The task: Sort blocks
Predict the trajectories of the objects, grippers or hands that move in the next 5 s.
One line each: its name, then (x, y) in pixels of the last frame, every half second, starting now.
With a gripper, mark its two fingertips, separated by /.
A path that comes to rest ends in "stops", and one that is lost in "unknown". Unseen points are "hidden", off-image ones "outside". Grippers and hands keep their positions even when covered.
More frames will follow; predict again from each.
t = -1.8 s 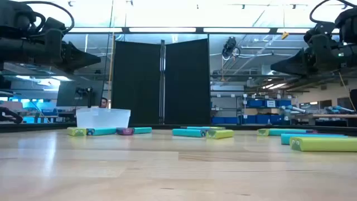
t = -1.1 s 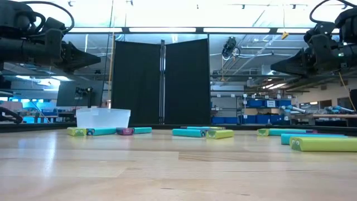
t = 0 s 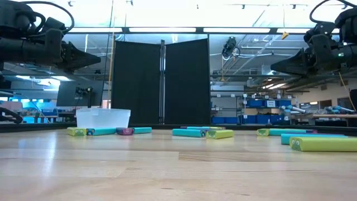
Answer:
robot's right gripper: (270, 68)/(270, 69) (270, 49)/(270, 50) (266, 56)/(266, 56) (262, 76)/(262, 76) (271, 78)/(271, 79) (288, 98)/(288, 100) (286, 118)/(287, 118) (276, 125)/(277, 124) (275, 125)/(276, 124) (279, 132)/(279, 130) (283, 138)/(284, 136)

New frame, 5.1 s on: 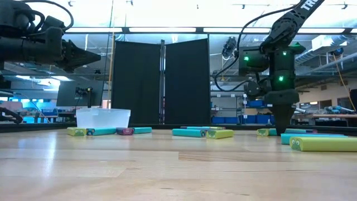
teal block: (287, 132) (283, 124) (313, 87) hidden hidden hidden hidden hidden hidden hidden hidden
robot's left gripper: (100, 58)/(100, 58) (100, 58)/(100, 58) (100, 58)/(100, 58) (100, 58)/(100, 58) (100, 58)/(100, 58) (100, 59)/(100, 58) (101, 58)/(101, 57) (104, 64)/(104, 64) (113, 56)/(113, 56) (98, 72)/(97, 72) (66, 108)/(60, 107)
robot's right gripper: (283, 138)/(283, 136) (280, 131)/(280, 130) (291, 87)/(289, 89) outside outside outside outside (239, 102)/(239, 102) (216, 101)/(216, 101) (224, 108)/(224, 108) (233, 102)/(233, 102)

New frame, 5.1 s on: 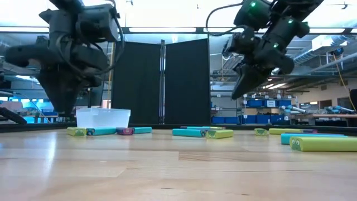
yellow-green block: (76, 132) (76, 132) (72, 132) (78, 121) (96, 94) (99, 97) hidden hidden hidden hidden hidden
robot's left gripper: (69, 112)/(61, 111) (81, 121)/(64, 123) (77, 135)/(57, 137) (70, 136)/(60, 137) (100, 93)/(96, 93) (98, 102)/(100, 103) (102, 117)/(104, 117) (110, 113)/(113, 113) (133, 88)/(136, 87) (156, 73)/(157, 69) (158, 72)/(158, 67)
robot's right gripper: (234, 98)/(234, 98) (242, 90)/(242, 90) (244, 90)/(244, 90) (244, 90)/(244, 90) (244, 90)/(244, 90) (237, 83)/(237, 83) (235, 84)/(235, 84) (236, 84)/(235, 84) (233, 85)/(232, 87) (219, 100)/(224, 104) (212, 122)/(220, 123)

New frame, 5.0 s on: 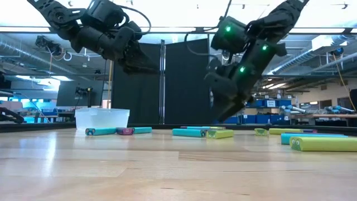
purple block: (211, 130) (212, 131) (207, 122) (196, 105) (188, 92) (181, 80) (176, 73) (176, 72) (175, 71) (161, 66) (130, 58)
robot's left gripper: (158, 72)/(158, 67) (158, 70)/(159, 65) (157, 73)/(160, 63) (157, 82)/(161, 70) (166, 78)/(169, 65) (166, 77)/(169, 62) (167, 75)/(170, 60) (173, 75)/(175, 59) (172, 72)/(173, 66) (167, 62)/(167, 58) (138, 41)/(138, 36)
robot's right gripper: (212, 122)/(220, 123) (214, 136)/(222, 136) (216, 130)/(219, 129) (194, 96)/(196, 95) (188, 81)/(189, 80) (187, 80)/(189, 79) (185, 77)/(187, 76) (184, 76)/(186, 75) (184, 77)/(186, 76) (189, 65)/(194, 64) (205, 73)/(206, 73)

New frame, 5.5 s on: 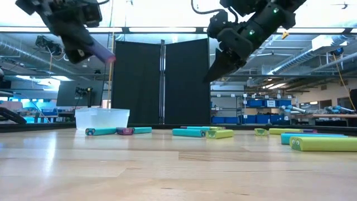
robot's left gripper: (92, 49)/(91, 43) outside outside outside outside outside outside outside outside outside (60, 38)/(60, 38)
robot's right gripper: (204, 83)/(204, 83) (204, 86)/(204, 86) (204, 87)/(204, 87) (203, 87)/(203, 87) (203, 86)/(203, 87) (203, 86)/(203, 86) (203, 86)/(203, 86) (202, 85)/(202, 85) (202, 86)/(202, 86) (202, 81)/(203, 81) (205, 67)/(205, 67)

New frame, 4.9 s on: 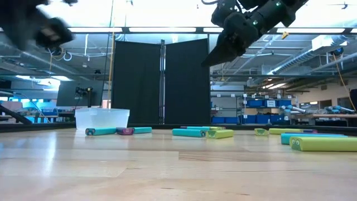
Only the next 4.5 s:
yellow-green block: (262, 132) (262, 132) (262, 132) (262, 132) (262, 132) (262, 132) (262, 132) (259, 128) (223, 108) (194, 89)
robot's left gripper: (24, 49)/(24, 48) (133, 25)/(133, 25) (151, 36)/(151, 36) (151, 56)/(151, 56) (154, 76)/(154, 76) (157, 74)/(157, 74) (158, 70)/(158, 70) (158, 70)/(159, 70) (158, 70)/(158, 70) (156, 77)/(158, 69)
robot's right gripper: (203, 66)/(203, 66) (208, 69)/(208, 69) (233, 93)/(233, 94) (231, 94)/(230, 96) (225, 105)/(223, 107) (266, 109)/(267, 113) (254, 119)/(268, 121) (256, 137)/(270, 137) (239, 129)/(242, 129) (193, 90)/(195, 89)

